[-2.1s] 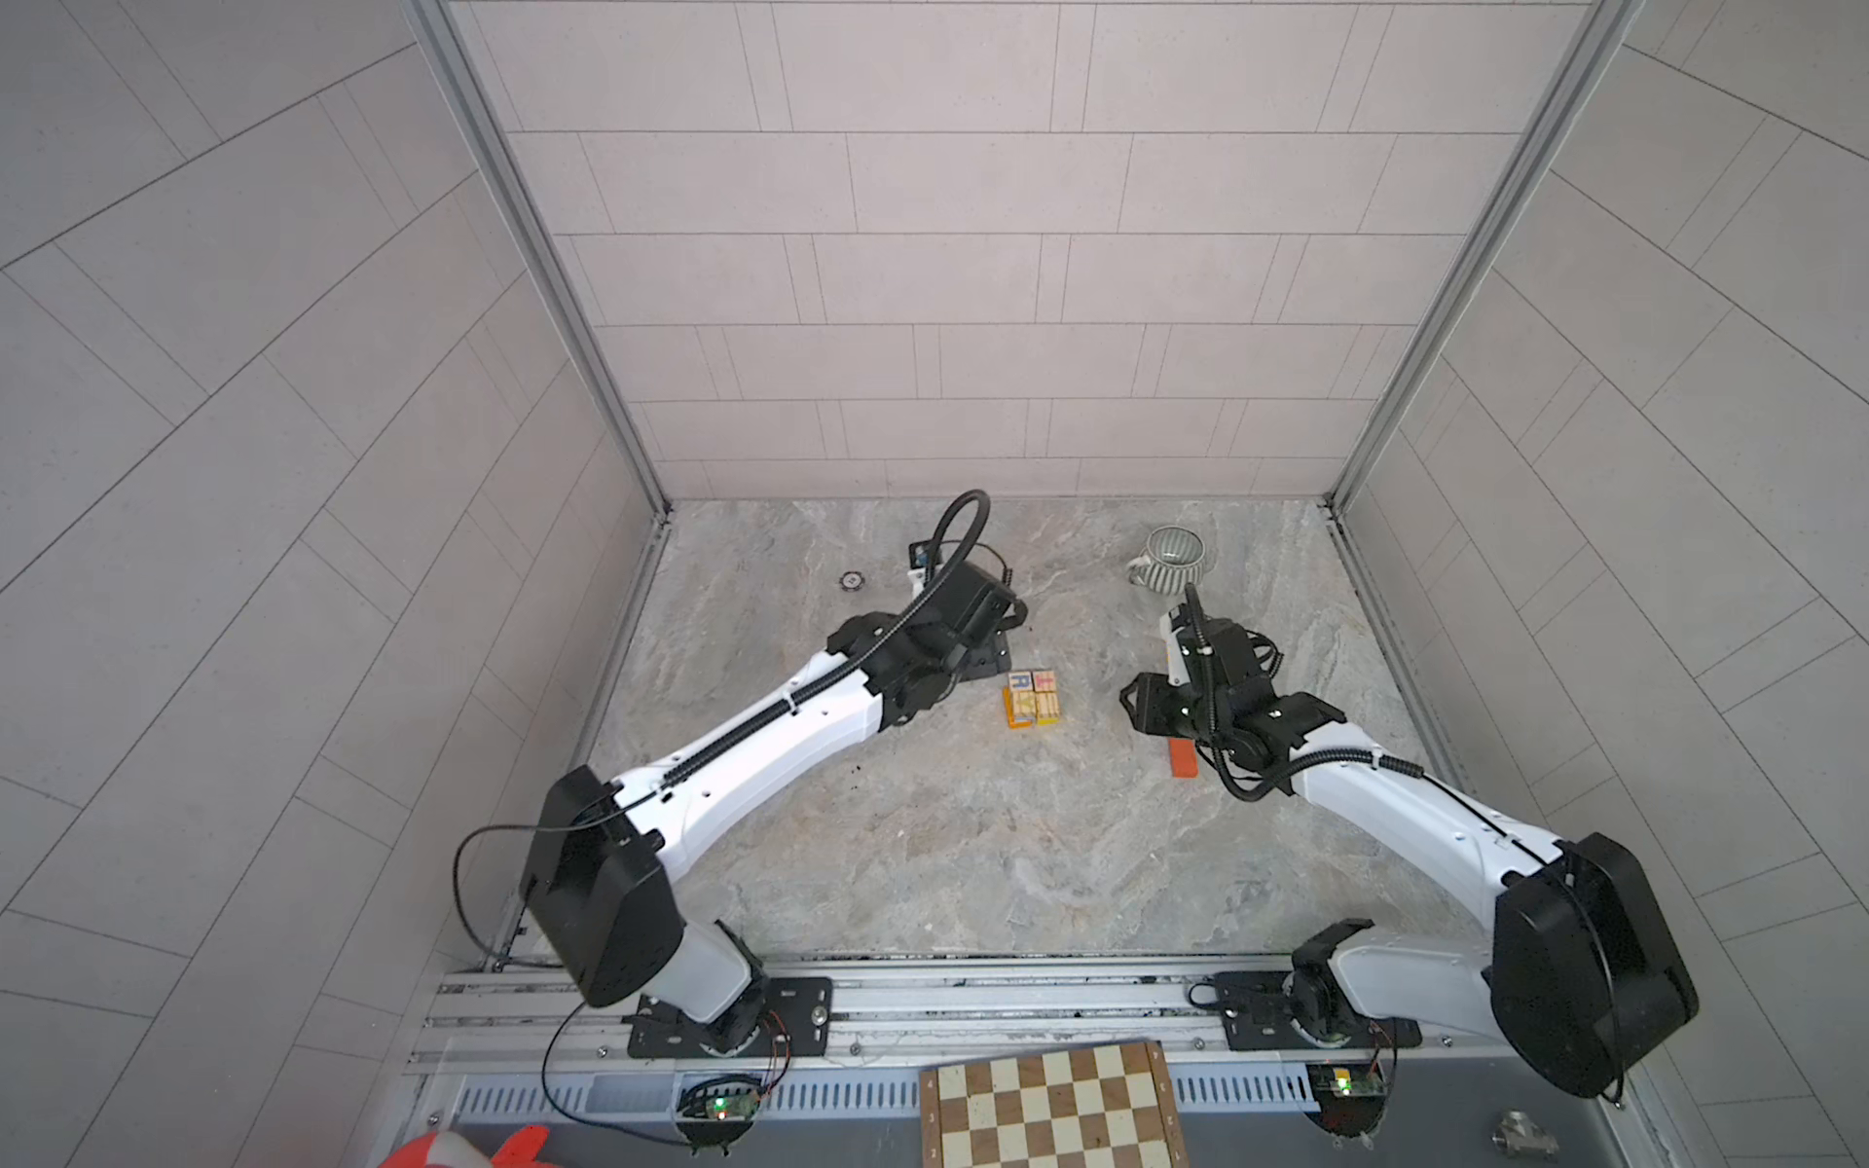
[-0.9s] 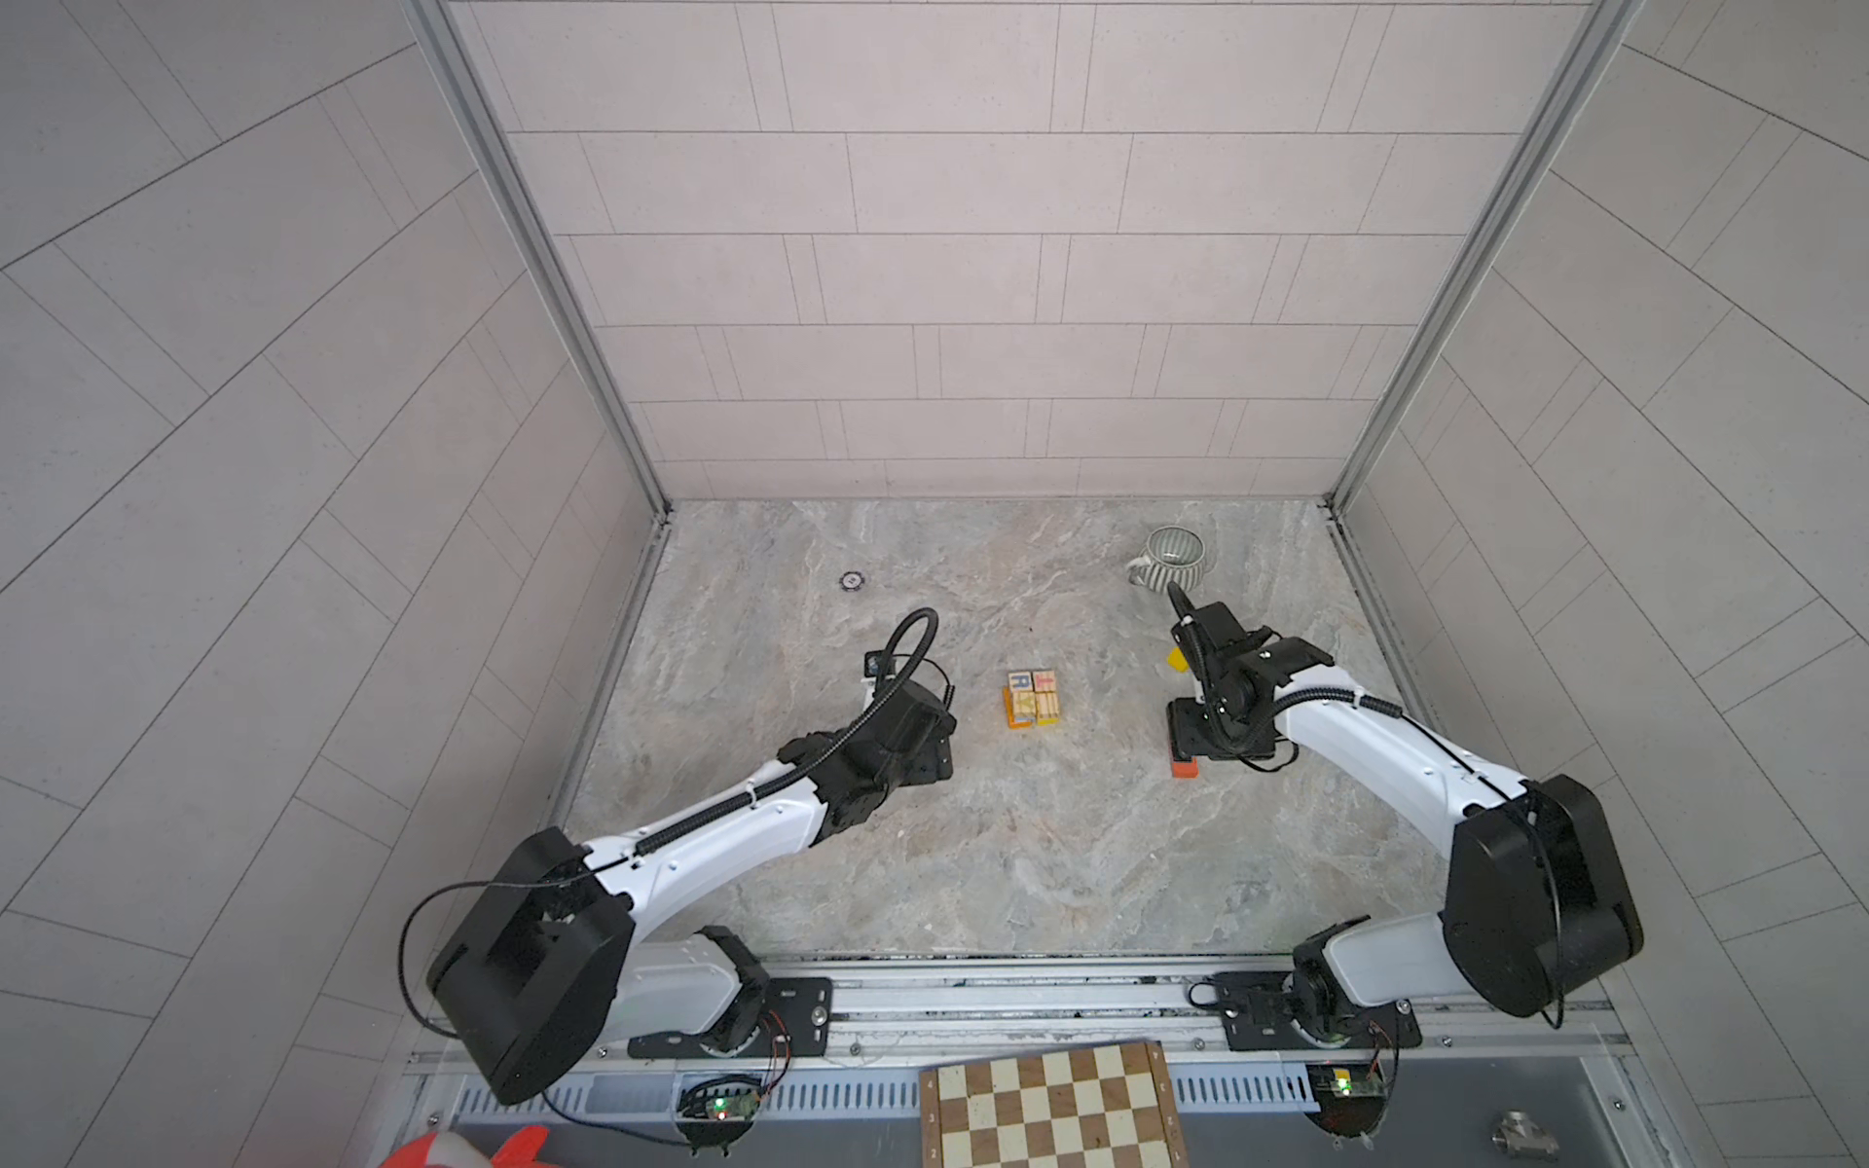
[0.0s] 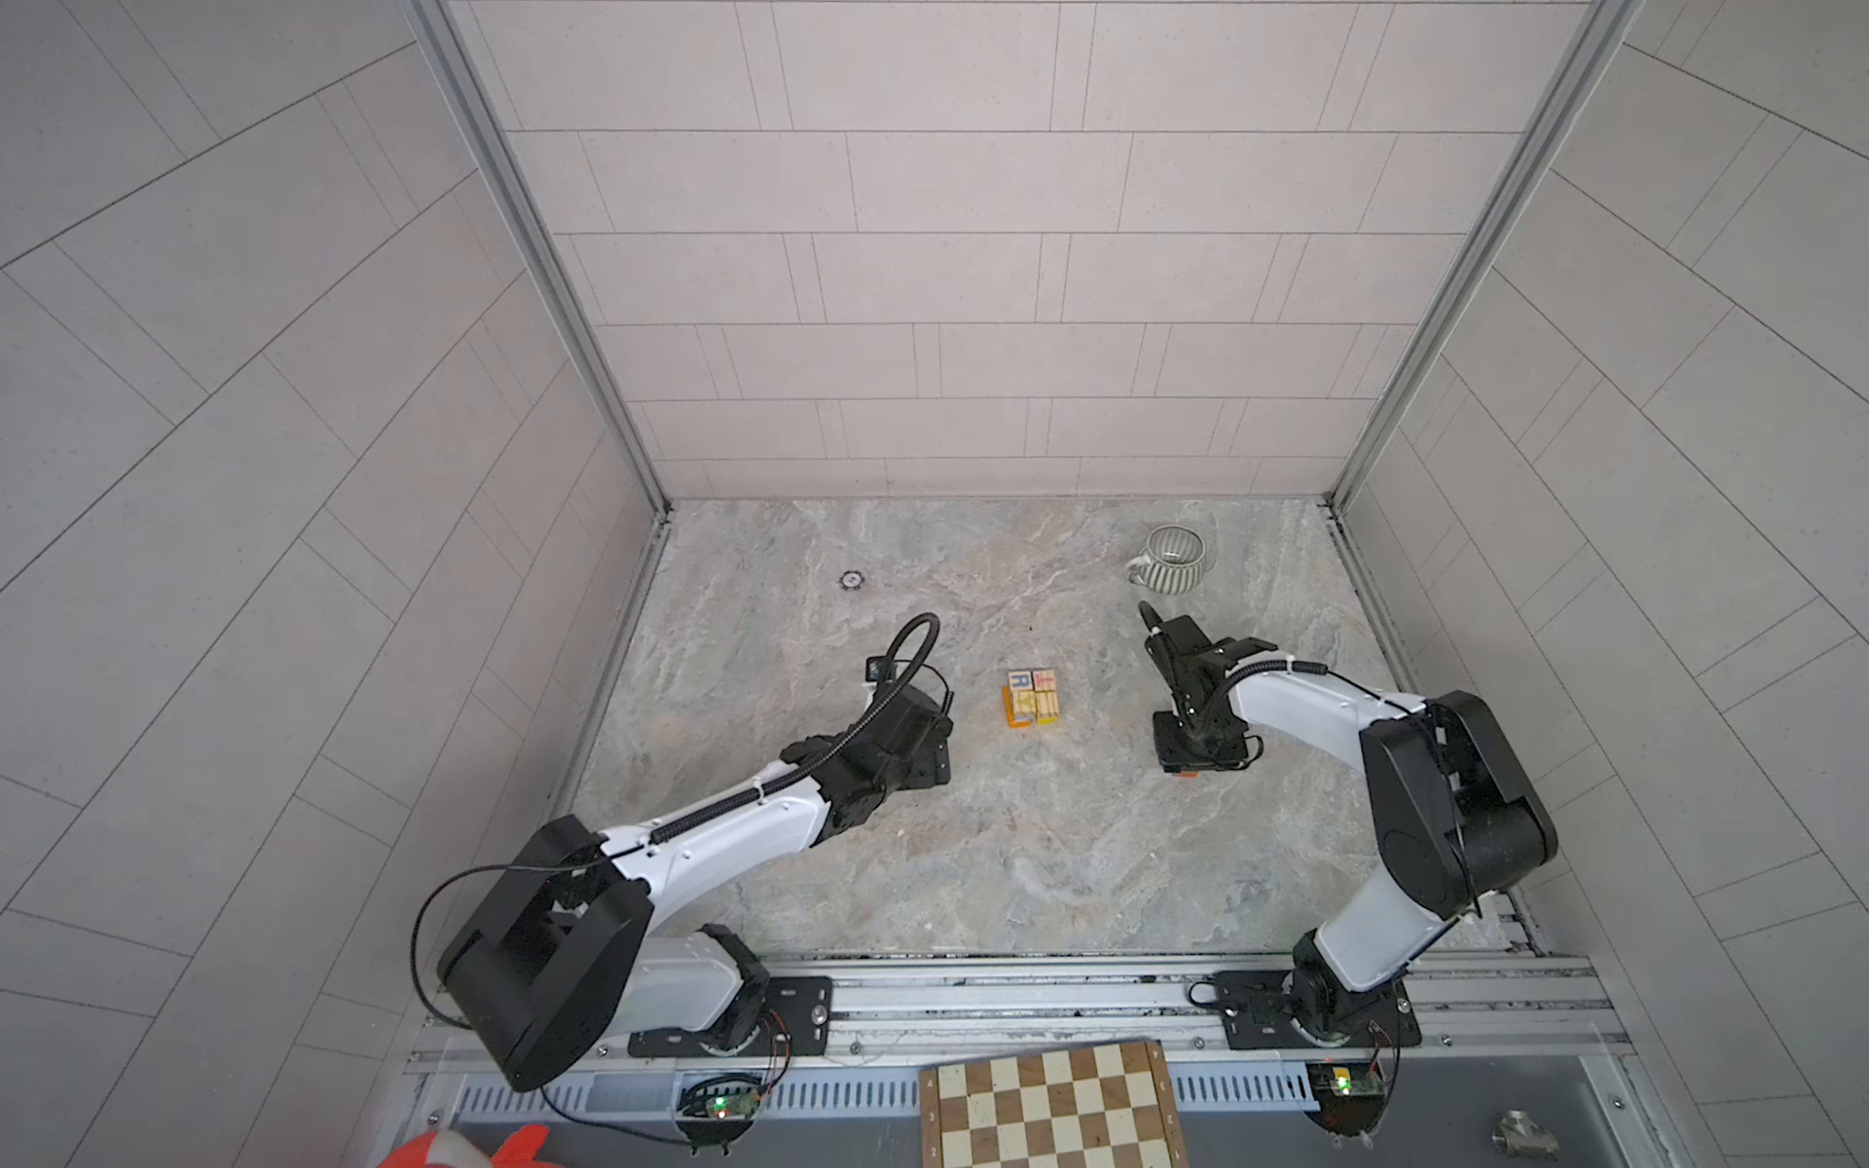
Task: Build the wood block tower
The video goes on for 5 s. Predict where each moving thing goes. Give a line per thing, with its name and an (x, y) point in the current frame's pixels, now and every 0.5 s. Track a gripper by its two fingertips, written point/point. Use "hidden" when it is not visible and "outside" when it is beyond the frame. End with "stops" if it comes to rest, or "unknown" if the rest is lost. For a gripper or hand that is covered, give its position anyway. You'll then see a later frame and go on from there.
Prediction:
red-orange wood block: (1183, 756) (1183, 756) (1172, 729) (1162, 704) hidden (1041, 687) stops
left gripper: (900, 783)/(946, 780) (897, 783)/(943, 780) (895, 783)/(942, 778) (889, 781)/(935, 774) (875, 776)/(922, 767) stops
right gripper: (1162, 762)/(1203, 759) (1165, 756)/(1200, 753) (1154, 732)/(1189, 727) (1121, 705)/(1156, 699) (1055, 692)/(1090, 686) (1024, 693)/(1059, 687) (1019, 695)/(1055, 689) (1016, 695)/(1057, 689) (1013, 694)/(1058, 688) (1013, 693)/(1060, 684) (1076, 669)/(1121, 671)

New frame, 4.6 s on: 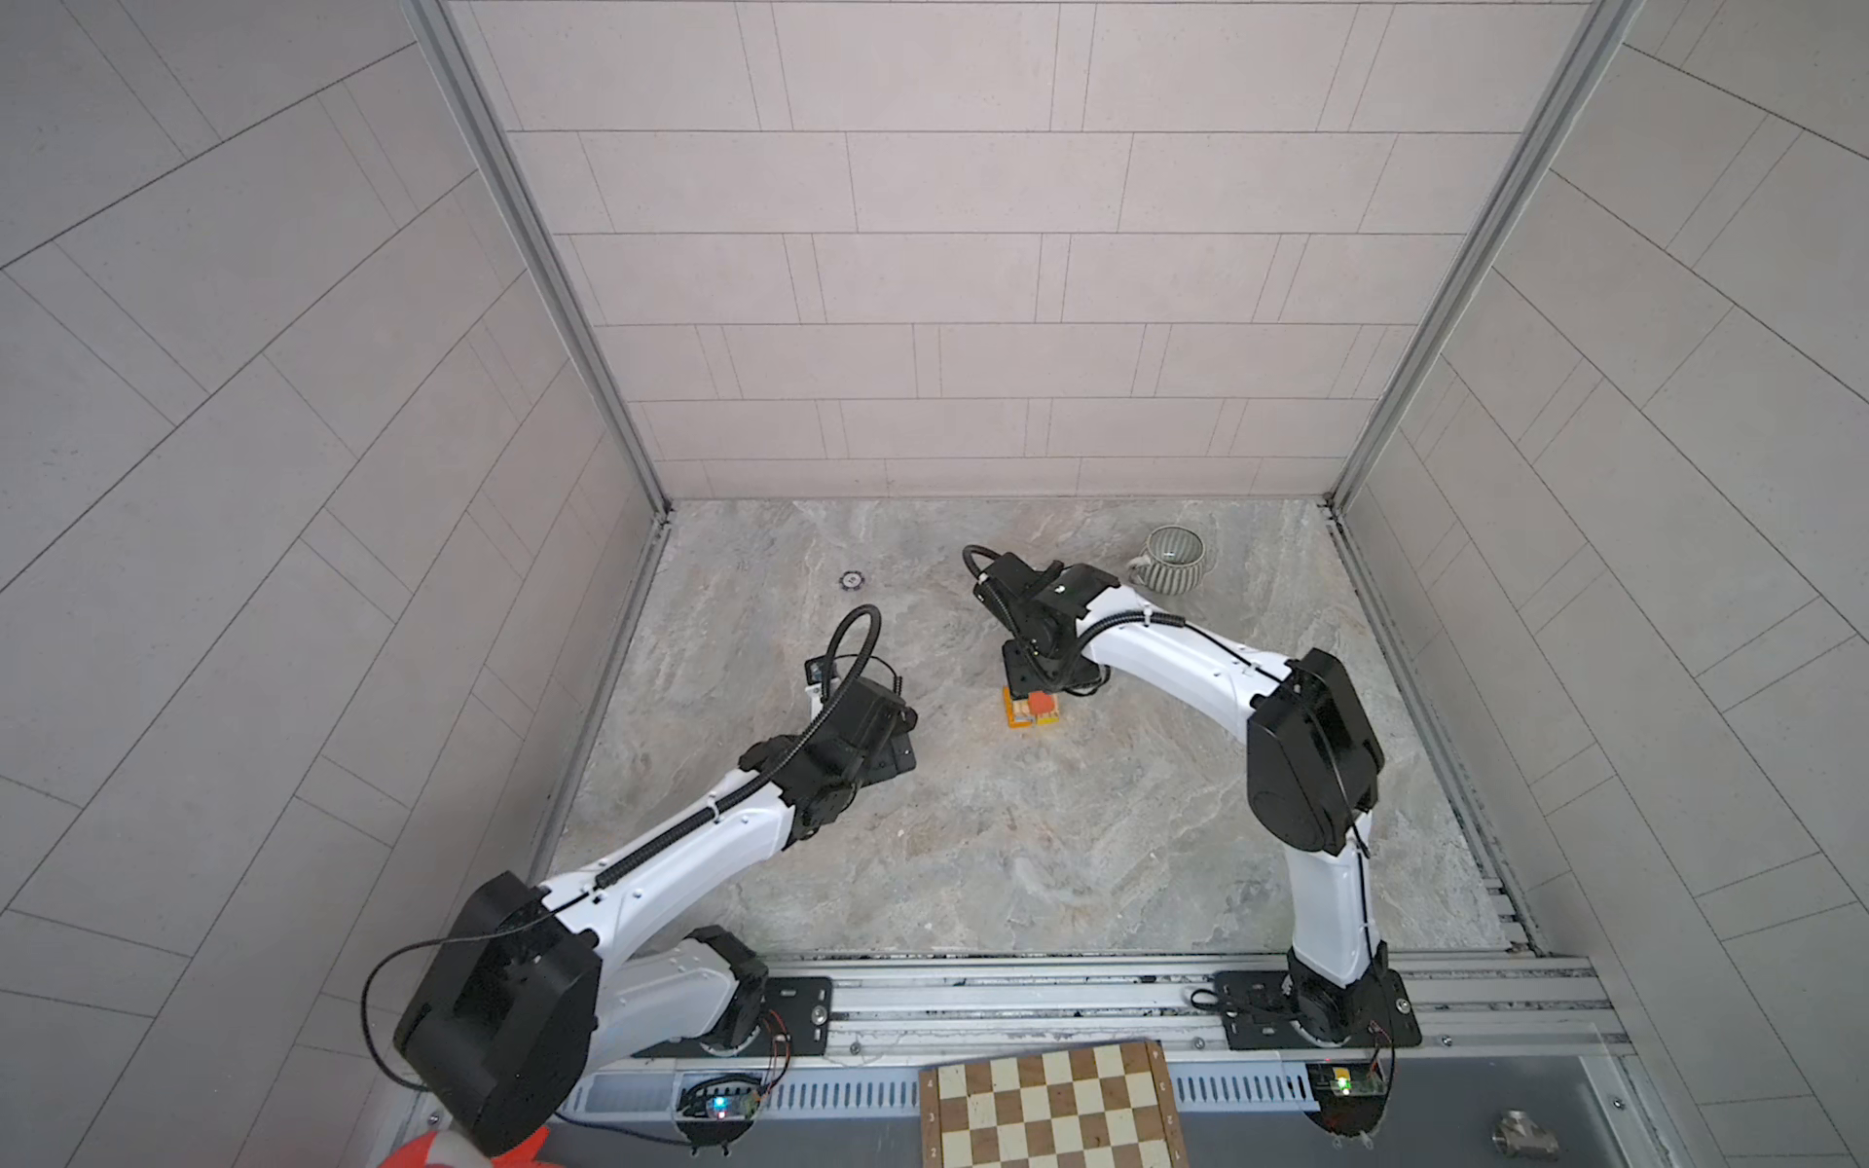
yellow wood block: hidden hidden (1183, 654) (1183, 654) (1182, 653) (1177, 648) (1156, 654) (1111, 676) (1064, 689) (1042, 687) (1040, 688)
left gripper: (864, 774)/(911, 765) (874, 766)/(921, 757) (883, 759)/(929, 751) (885, 760)/(932, 754) (887, 762)/(934, 756) (884, 762)/(931, 754) (877, 773)/(924, 765) (866, 801)/(912, 794) stops
right gripper: (1013, 692)/(1060, 683) (1099, 661)/(1143, 667) (1167, 639)/(1208, 656) (1163, 648)/(1203, 662) (1164, 648)/(1199, 659) (1159, 644)/(1194, 654) (1138, 653)/(1173, 659) (1093, 679)/(1128, 678) (1047, 695)/(1082, 689) (1024, 691)/(1059, 686) (1022, 691)/(1057, 685)

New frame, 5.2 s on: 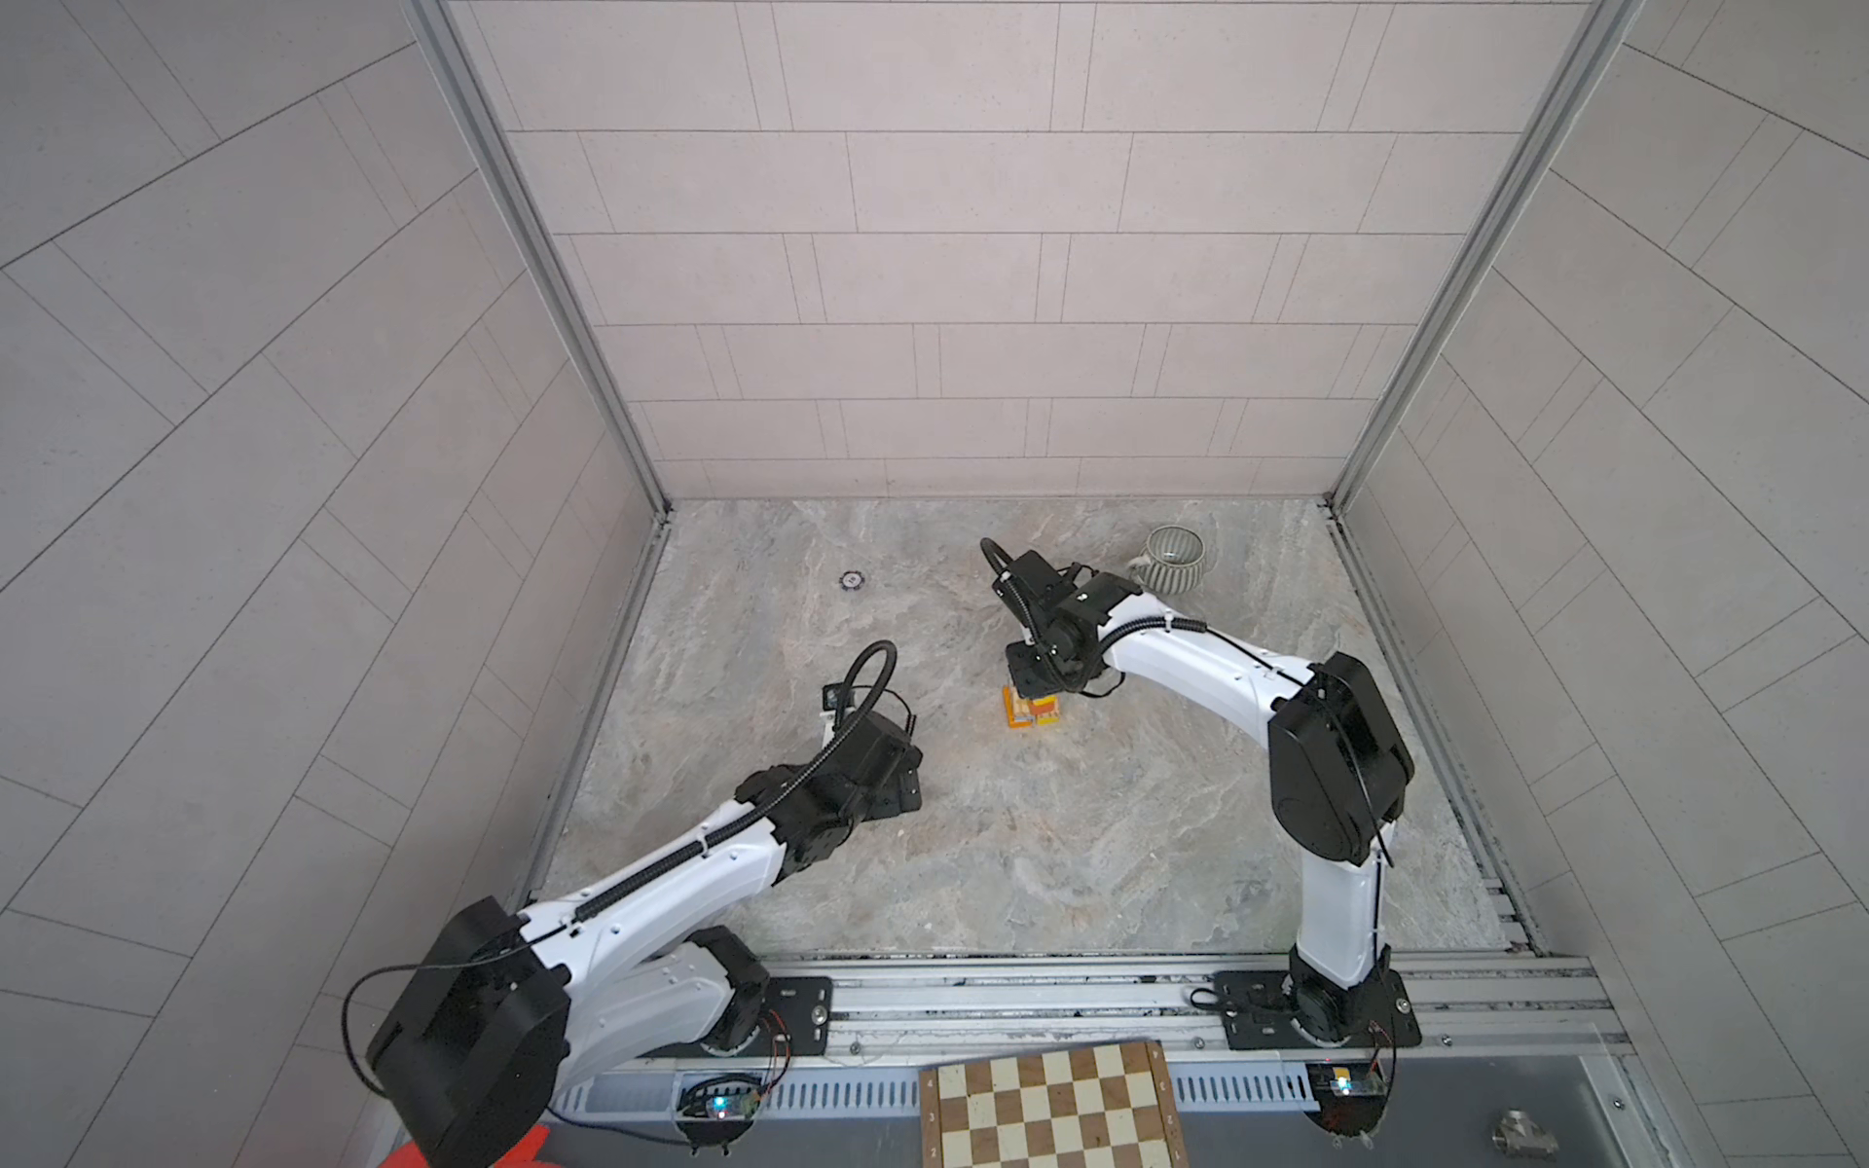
left gripper: (870, 809)/(917, 803) (872, 809)/(919, 803) (873, 809)/(920, 803) (873, 809)/(920, 803) (872, 804)/(919, 798) (864, 780)/(915, 772) (788, 715)/(880, 706) (703, 692)/(858, 690) (711, 695)/(839, 692) (706, 681)/(819, 673) (687, 668)/(798, 652)
right gripper: (1022, 692)/(1057, 686) (1022, 694)/(1057, 688) (1022, 695)/(1057, 689) (1022, 695)/(1057, 689) (1025, 690)/(1062, 684) (1037, 664)/(1086, 658) (1097, 662)/(1174, 657) (1153, 680)/(1264, 676) (1209, 680)/(1320, 685) (1216, 685)/(1332, 700) (1224, 677)/(1339, 704)

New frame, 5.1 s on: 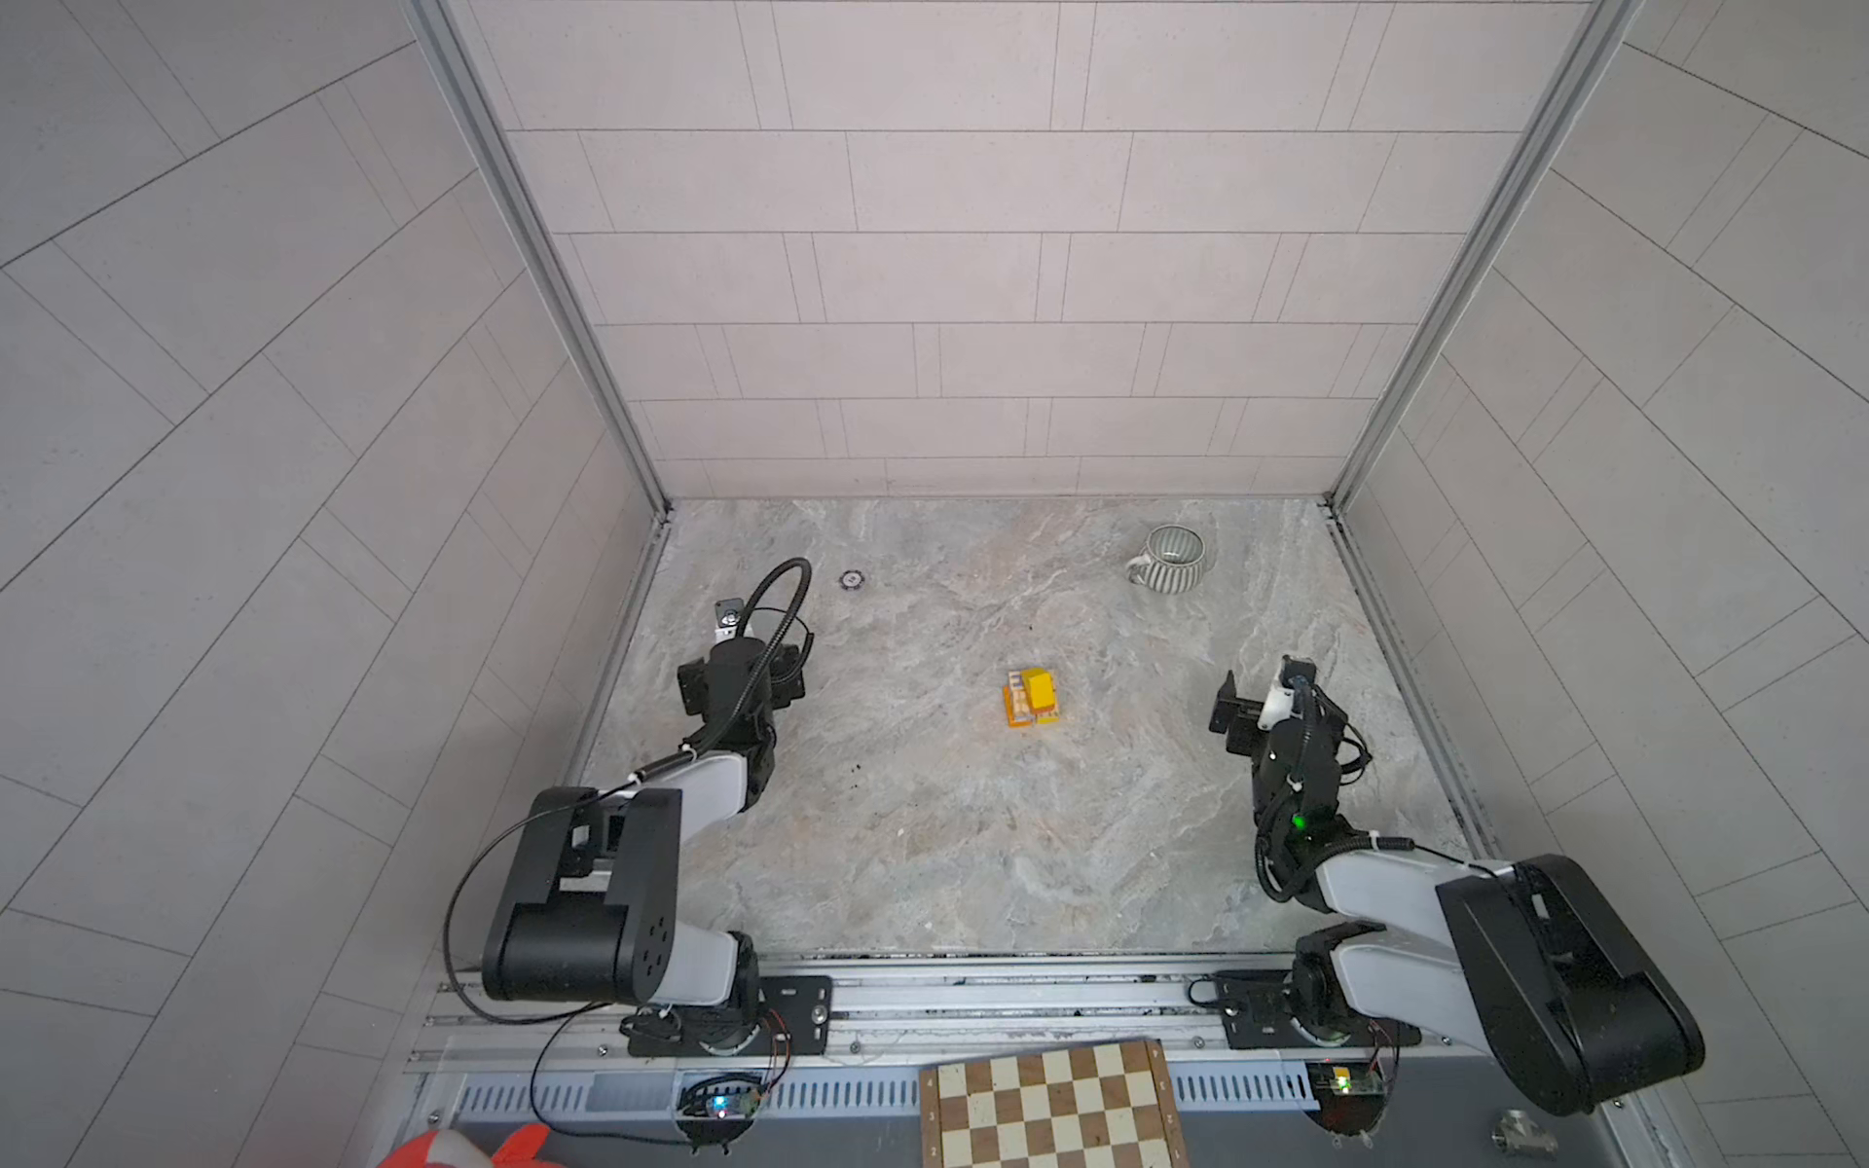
left gripper: (683, 666)/(794, 648) (699, 678)/(819, 654) (701, 672)/(823, 654) (701, 672)/(823, 654) (701, 672)/(823, 654) (701, 672)/(823, 654) (701, 672)/(823, 654) (701, 672)/(823, 654) (701, 672)/(823, 654) (699, 682)/(821, 662) (693, 707)/(816, 682)
right gripper: (1226, 675)/(1340, 704) (1241, 665)/(1357, 705) (1237, 670)/(1346, 701) (1201, 649)/(1306, 660) stops

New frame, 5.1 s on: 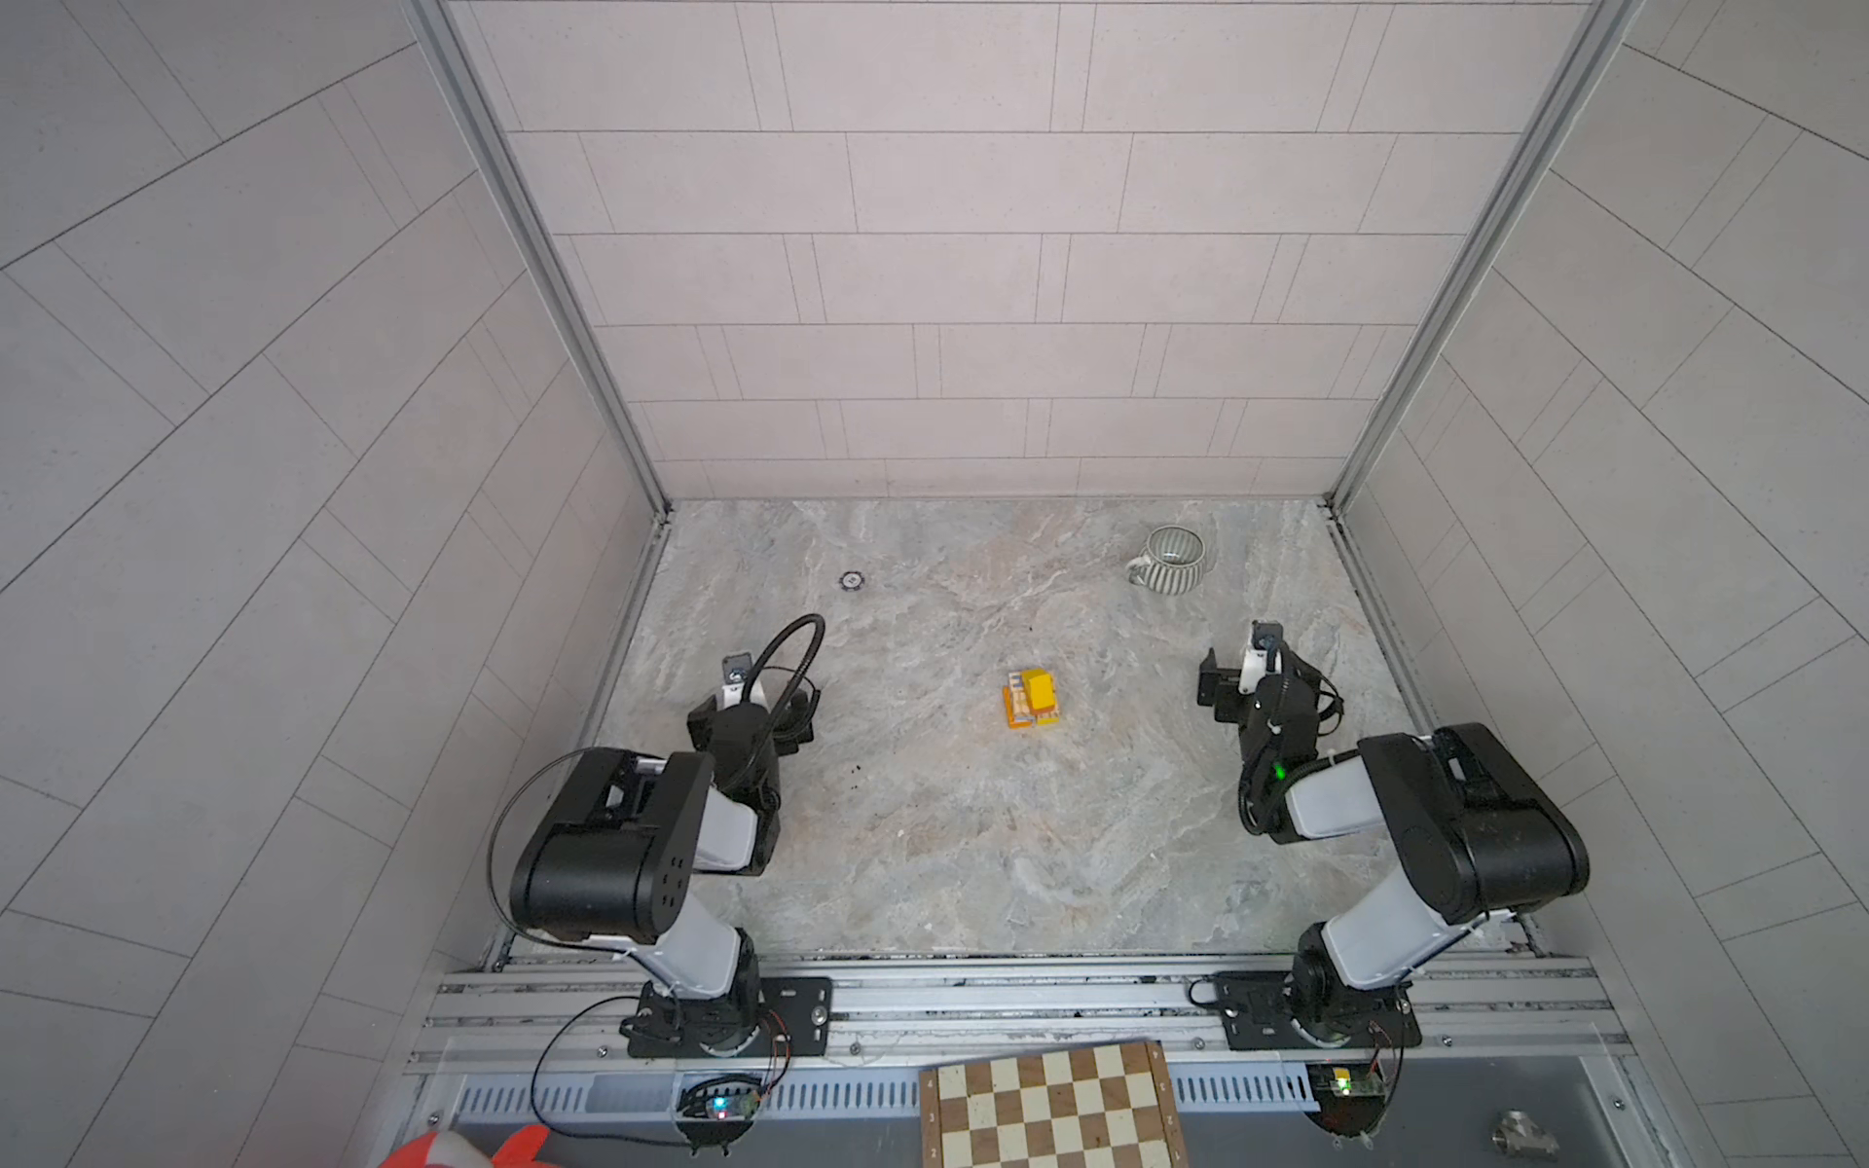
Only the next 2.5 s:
left gripper: (692, 712)/(815, 686) (695, 675)/(821, 648) (695, 675)/(821, 645) (697, 689)/(823, 663) (694, 677)/(822, 648) (692, 672)/(821, 642)

